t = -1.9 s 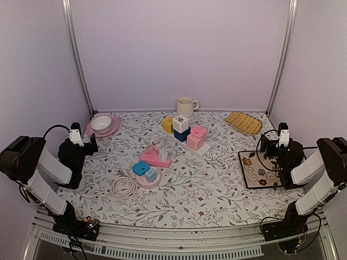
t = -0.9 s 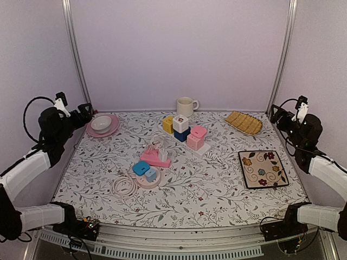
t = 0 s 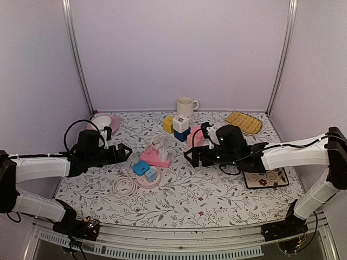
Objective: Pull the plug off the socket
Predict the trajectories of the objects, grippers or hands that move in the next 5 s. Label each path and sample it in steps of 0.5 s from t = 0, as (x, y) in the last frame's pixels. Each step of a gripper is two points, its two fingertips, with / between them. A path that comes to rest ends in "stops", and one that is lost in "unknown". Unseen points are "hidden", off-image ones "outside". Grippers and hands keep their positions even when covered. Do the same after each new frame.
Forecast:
bright blue square plug: (141, 168) (141, 168) (142, 168) (151, 172) (154, 173) (158, 175) (161, 178) (164, 180) (167, 181) hidden hidden
round pale pink socket: (149, 178) (149, 178) (149, 179) (156, 183) (160, 184) (163, 186) (166, 189) (169, 191) (171, 193) (175, 192) (176, 191)
robot's left gripper: (117, 155)/(132, 151) (119, 165)/(134, 161) (122, 168)/(137, 164) (131, 173)/(146, 171) (134, 175)/(149, 173) (140, 177)/(155, 175) (145, 177)/(161, 176) (146, 175)/(163, 175) (145, 170)/(161, 170) (154, 182)/(167, 182) (161, 180)/(175, 180)
robot's right gripper: (185, 155)/(203, 152) (141, 178)/(159, 168) (145, 177)/(153, 172) (155, 182)/(164, 177) (158, 183)/(167, 178) (160, 187)/(169, 183) (159, 191)/(174, 184) (162, 192)/(177, 185) (166, 191)/(180, 185) (171, 192)/(181, 188) (174, 189)/(184, 185)

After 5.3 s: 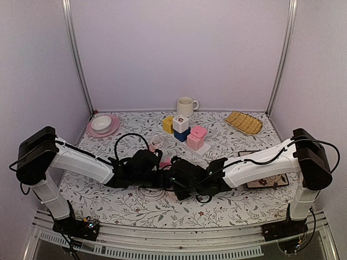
small light blue plug: hidden hidden hidden hidden hidden hidden (174, 174) (188, 185) (202, 198) (207, 206) (208, 209)
bright blue square plug: hidden (171, 175) (163, 167) (158, 165) (162, 164) (166, 164) (162, 167) (157, 169) (156, 170) (162, 170) (167, 169)
round pale pink socket: (177, 191) (173, 187) (166, 180) (161, 179) (163, 180) (166, 179) (163, 181) (158, 183) (155, 184) (160, 184) (164, 183)
robot's left gripper: (160, 180)/(174, 180) (153, 175)/(169, 175) (140, 188)/(151, 182) (149, 184)/(156, 177) (152, 178)/(156, 175) (156, 178)/(160, 175) (157, 179)/(160, 176) (149, 181)/(153, 179) (144, 181)/(148, 180) (147, 182)/(151, 181) (155, 178)/(159, 178)
robot's right gripper: (174, 188)/(184, 184) (172, 184)/(182, 180) (163, 175)/(173, 173) (158, 174)/(167, 174) (160, 176)/(170, 175) (166, 177)/(175, 175) (168, 176)/(178, 175) (175, 180)/(184, 178) (199, 199)/(208, 199) (205, 197)/(222, 197) (179, 176)/(197, 174)

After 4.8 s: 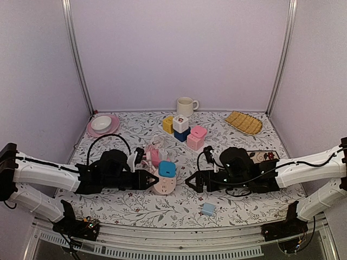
bright blue square plug: (167, 169) (168, 170) (169, 172) (167, 179) (170, 179) (170, 182) (168, 183) (171, 181) (170, 182) (171, 179) (173, 173)
round pale pink socket: (164, 183) (164, 183) (163, 182) (161, 181) (164, 180) (165, 185) (163, 188) (162, 188) (162, 190) (164, 188) (166, 183)
robot's left gripper: (153, 179)/(158, 179) (156, 178)/(160, 180) (153, 178)/(157, 180) (151, 177)/(156, 179) (157, 174)/(162, 176) (157, 180)/(162, 181) (155, 181)/(160, 182) (154, 181)/(159, 182) (155, 183)/(160, 184) (155, 184)/(160, 185) (155, 180)/(165, 181)
robot's right gripper: (186, 181)/(204, 179) (164, 160)/(183, 160) (164, 160)/(182, 159) (167, 177)/(183, 175) (168, 182)/(186, 173) (166, 191)/(183, 176) (166, 191)/(187, 175) (171, 185)/(188, 173) (169, 184)/(180, 175) (170, 184)/(172, 181) (171, 176)/(174, 174)

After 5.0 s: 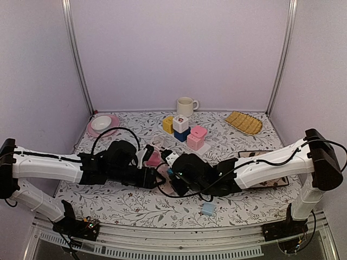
bright blue square plug: (173, 173) (167, 171) (173, 169) (203, 175) (223, 187) stops
round pale pink socket: (166, 183) (158, 181) (147, 180) (139, 178) (126, 177) (124, 175) (121, 175) stops
robot's left gripper: (155, 180)/(165, 181) (155, 181)/(159, 181) (143, 184)/(149, 183) (137, 180)/(142, 180) (123, 180)/(127, 178) (122, 178)/(126, 175) (114, 180)/(122, 174) (100, 183)/(115, 173) (101, 171)/(116, 162) (116, 169)/(129, 161) (131, 172)/(142, 163)
robot's right gripper: (171, 176)/(174, 174) (165, 174)/(168, 172) (169, 169)/(172, 167) (199, 174)/(201, 173) (220, 186)/(222, 187) (220, 183)/(231, 186) (214, 165)/(229, 168) (186, 157)/(203, 156) (161, 152)/(176, 148) (158, 153)/(167, 149) (162, 156)/(167, 155)

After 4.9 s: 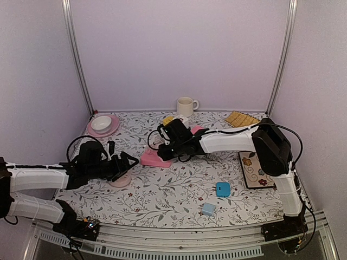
pink triangular socket: (156, 157) (160, 167) (156, 167) (151, 161) (153, 160) (155, 160) (154, 159) (155, 159) (141, 167) (135, 165) (134, 161)
small white charger plug: (163, 155) (168, 165) (164, 168) (159, 165) (161, 165) (163, 165) (163, 163) (165, 163) (163, 165) (175, 170) (186, 186)
white rounded square plug: (158, 142) (165, 151) (164, 149) (161, 142) (163, 141) (165, 142) (164, 141) (165, 141) (150, 152) (144, 150) (144, 146)
robot's left gripper: (127, 170)/(139, 161) (142, 177)/(152, 169) (148, 175)/(156, 168) (146, 164)/(150, 160) (147, 163)/(151, 160) (149, 164)/(153, 161) (148, 162)/(153, 159) (149, 163)/(153, 160) (141, 165)/(146, 163) (131, 170)/(137, 168) (129, 162)/(134, 160)
robot's right gripper: (159, 154)/(164, 152) (166, 163)/(172, 162) (159, 165)/(165, 165) (155, 160)/(161, 160) (157, 161)/(163, 161) (159, 162)/(165, 162) (159, 161)/(164, 161) (161, 161)/(167, 161) (161, 163)/(167, 162) (164, 165)/(169, 164) (181, 182)/(185, 182)

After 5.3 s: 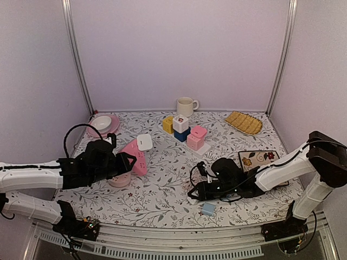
pink triangular socket: (134, 158) (138, 158) (149, 162) (160, 168) (162, 168) (162, 167) (162, 165) (161, 164) (160, 163) (154, 159) (149, 155)
white rounded square plug: (144, 142) (150, 143) (163, 149) (176, 156) (178, 157) (177, 156) (177, 154) (175, 152) (175, 150) (174, 155) (173, 160)
robot's left gripper: (130, 161)/(135, 159) (132, 161)/(137, 160) (144, 164)/(149, 164) (154, 170)/(158, 171) (157, 171)/(161, 172) (157, 171)/(161, 172) (156, 168)/(160, 169) (155, 168)/(158, 169) (154, 164)/(157, 165) (149, 165)/(152, 165) (130, 150)/(135, 148)
robot's right gripper: (190, 194)/(194, 194) (201, 196)/(213, 197) (193, 170)/(206, 172) (177, 154)/(187, 156) (175, 153)/(179, 155) (176, 157)/(177, 158) (175, 155)/(177, 156) (174, 156)/(175, 156) (172, 151)/(173, 151) (173, 155)/(173, 155) (173, 166)/(174, 166)

